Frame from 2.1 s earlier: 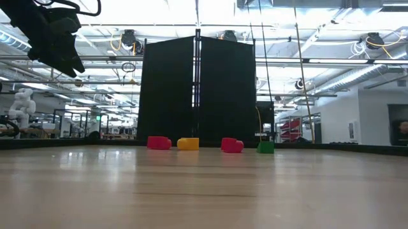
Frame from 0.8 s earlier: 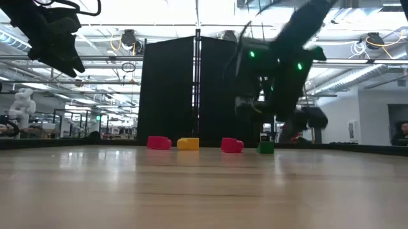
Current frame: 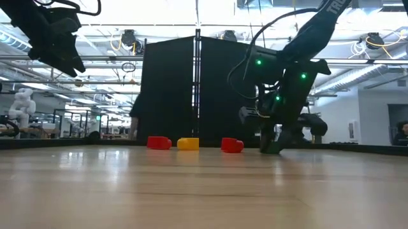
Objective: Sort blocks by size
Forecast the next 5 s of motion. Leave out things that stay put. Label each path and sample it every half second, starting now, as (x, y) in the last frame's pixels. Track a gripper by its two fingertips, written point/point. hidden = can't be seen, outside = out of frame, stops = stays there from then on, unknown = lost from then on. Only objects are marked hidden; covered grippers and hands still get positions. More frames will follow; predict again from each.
green block: (270, 148) (309, 83) (347, 17) hidden hidden hidden hidden hidden hidden hidden hidden
red block: (232, 145) (226, 145) (219, 145) stops
robot's right gripper: (268, 156)/(277, 157) (245, 104)/(254, 105) (324, 9)/(339, 14) outside outside outside outside outside (172, 50)/(189, 53) (216, 99)/(232, 95) (218, 127)/(238, 123)

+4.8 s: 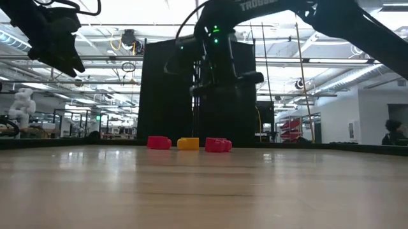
yellow block: (188, 144) (188, 144) (188, 144) (188, 144) (188, 144) (188, 144) (188, 144) (188, 144) (188, 144) (193, 144) (201, 144)
robot's right gripper: (225, 116)/(243, 111) (218, 148)/(239, 145) (212, 154)/(225, 153) (278, 69)/(294, 68) outside outside outside (331, 13)/(374, 30) (190, 81)/(209, 90) (172, 126)/(186, 138) (186, 120)/(206, 129)

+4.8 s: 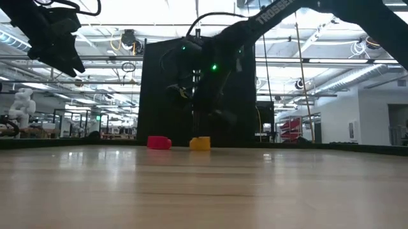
yellow block: (200, 144) (203, 144) (205, 144) (225, 122) (272, 67) (353, 13) hidden hidden hidden hidden hidden
robot's right gripper: (181, 125)/(197, 135) (202, 102)/(222, 110) (199, 128)/(216, 136) (207, 144)/(220, 149) (198, 124)/(208, 127) (338, 12)/(356, 17) outside outside outside (160, 45)/(178, 59) (153, 107)/(170, 110)

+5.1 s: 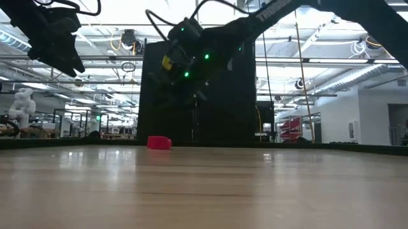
red block: (159, 142) (159, 142) (159, 142) (156, 143) (156, 143) (156, 143) (160, 143) (167, 143) (161, 143) (157, 143) (161, 143)
robot's right gripper: (150, 110)/(168, 112) (146, 127)/(166, 131) (156, 144)/(170, 145) (160, 140)/(163, 141) (149, 106)/(159, 112) (146, 112)/(165, 120) (148, 133)/(168, 134) (149, 133)/(170, 136) (146, 119)/(163, 122) (152, 126)/(170, 128) (151, 145)/(170, 148)

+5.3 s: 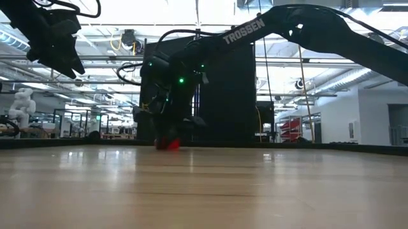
red block: (167, 143) (180, 99) hidden hidden hidden hidden hidden hidden hidden hidden hidden
robot's left gripper: (76, 77)/(85, 73) (76, 77)/(85, 73) (76, 77)/(84, 73) (76, 77)/(84, 73) (76, 77)/(84, 73) (77, 77)/(85, 72) (86, 21)/(90, 4) outside outside outside outside
robot's right gripper: (161, 149)/(165, 149) (163, 105)/(163, 105) (230, 8)/(230, 8) outside outside outside outside outside outside outside outside

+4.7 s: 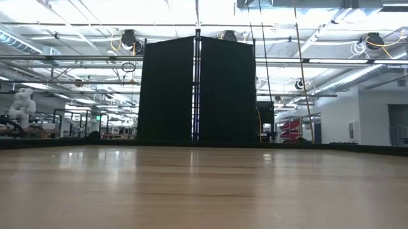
robot's left gripper: outside outside outside outside (91, 2)/outside (96, 23)/outside (96, 31)/(74, 6) (95, 15)/outside (95, 33)/(71, 10) (93, 45)/(66, 29) (104, 53)/(87, 38)
robot's right gripper: outside outside outside outside outside outside outside outside outside (363, 24)/(362, 24) (358, 35)/(358, 35)

